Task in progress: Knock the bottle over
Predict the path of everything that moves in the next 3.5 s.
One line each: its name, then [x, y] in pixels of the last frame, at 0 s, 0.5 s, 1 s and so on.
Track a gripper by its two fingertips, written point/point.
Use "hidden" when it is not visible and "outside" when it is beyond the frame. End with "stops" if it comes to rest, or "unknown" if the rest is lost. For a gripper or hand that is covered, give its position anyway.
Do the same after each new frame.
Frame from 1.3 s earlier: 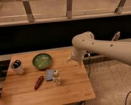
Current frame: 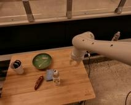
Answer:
clear plastic bottle with white cap: [57, 78] [57, 78] [57, 78] [57, 78] [57, 78] [55, 78] [52, 79] [48, 79]
robot's right gripper: [70, 64]/[77, 65] [73, 64]/[74, 65] [70, 72]/[71, 72] [67, 80]/[68, 80] [67, 80]/[68, 80] [63, 84]/[64, 84] [60, 82]/[61, 82] [54, 77]/[55, 77]

